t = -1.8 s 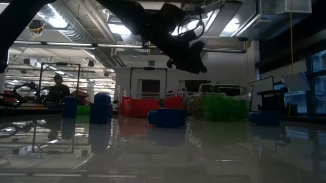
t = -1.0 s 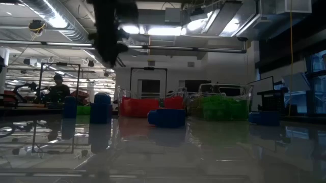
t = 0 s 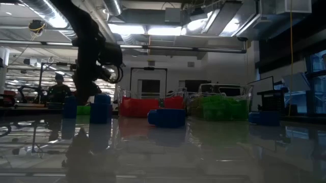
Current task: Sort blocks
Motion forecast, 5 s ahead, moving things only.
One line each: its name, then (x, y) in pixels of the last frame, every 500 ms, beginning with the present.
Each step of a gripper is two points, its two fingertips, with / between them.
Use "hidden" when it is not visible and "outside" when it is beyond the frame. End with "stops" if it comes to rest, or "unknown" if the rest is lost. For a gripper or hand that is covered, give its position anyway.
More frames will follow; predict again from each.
long green block: (81, 110) (81, 110) (81, 110) (81, 110) (81, 110) (79, 110) (78, 108) (82, 94) (115, 58) (160, 51) (205, 58)
robot's left gripper: (82, 94)/(85, 100) (84, 101)/(86, 108) (88, 100)/(91, 107) (85, 101)/(88, 107) (83, 100)/(86, 107) (80, 104)/(81, 108) (81, 105)/(81, 105) (84, 91)/(84, 91) (114, 55)/(114, 55) (157, 46)/(157, 46) (202, 52)/(202, 52)

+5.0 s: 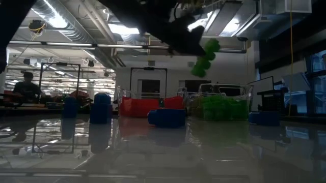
long green block: (205, 58) (210, 82) (212, 91) (212, 91) (212, 91) (214, 92) (217, 93) stops
robot's left gripper: (202, 52)/(202, 52) (204, 57)/(208, 56) (182, 42)/(185, 40) (165, 70)/(169, 70) (188, 92)/(188, 92) (195, 86)/(195, 86) (192, 72)/(192, 72) (145, 41)/(145, 41) (115, 5)/(115, 5) (110, 3)/(110, 3) (111, 3)/(111, 3)
robot's right gripper: outside outside outside outside outside outside outside outside outside (177, 65)/(162, 53) (191, 108)/(172, 92)

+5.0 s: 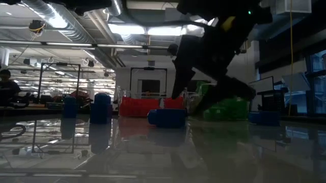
blue block: (167, 118) (166, 118) (149, 117) (150, 108) (201, 32) hidden hidden hidden hidden hidden hidden
robot's right gripper: (191, 108)/(172, 92) (176, 116)/(160, 96) (159, 116)/(150, 101) (152, 105)/(151, 103) (193, 38)/(192, 38) outside outside outside outside outside outside

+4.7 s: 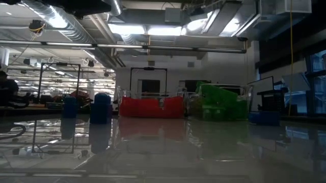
blue block: (264, 118) (264, 118) (264, 118) (264, 118) (264, 118) (264, 118) (264, 118) (264, 117) (264, 116) (260, 94) (292, 35)
robot's right gripper: outside outside (294, 23)/(274, 31) (275, 72)/(262, 68) (274, 102)/(265, 96) (265, 104)/(258, 99) (271, 120)/(263, 112) (270, 122)/(260, 114) (266, 121)/(259, 115) (269, 100)/(258, 96) (296, 16)/(269, 33)

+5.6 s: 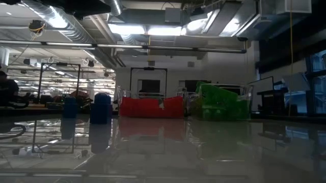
blue block: (101, 109) (101, 109) (101, 109) (101, 109) (101, 109) (105, 110) (115, 111) (119, 111) stops
robot's left gripper: (110, 9)/(110, 9) (110, 9)/(110, 9) (110, 8)/(110, 8) (110, 23)/(110, 23) (104, 73)/(105, 73) (98, 107)/(99, 109) (125, 115)/(124, 117) (109, 108)/(106, 110) (78, 112)/(72, 113) (81, 109)/(75, 109) (81, 109)/(75, 109)
robot's right gripper: outside outside outside/(318, 17) (199, 5)/(191, 12) (156, 81)/(159, 69) (148, 93)/(152, 79) (146, 91)/(151, 77) (134, 80)/(135, 72) (113, 92)/(121, 81) (111, 118)/(117, 103) (113, 114)/(115, 107)

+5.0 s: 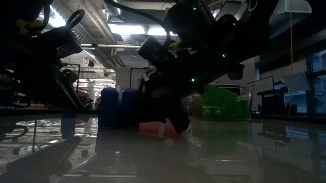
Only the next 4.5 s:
blue block: (120, 109) (144, 70) (263, 35) hidden hidden hidden hidden hidden hidden hidden
robot's left gripper: (81, 109)/(75, 109) (81, 109)/(75, 110) (81, 109)/(75, 109) (81, 109)/(75, 109) (81, 109)/(75, 109) (81, 109)/(75, 109) (84, 88)/(80, 88) (88, 68)/(89, 68) (75, 90)/(82, 92) (69, 99)/(75, 101)
robot's right gripper: (113, 114)/(115, 107) (136, 79)/(135, 74) (252, 7)/(237, 15) outside outside outside outside/(237, 5) (192, 63)/(181, 55) (185, 110)/(172, 92) (186, 110)/(172, 93)

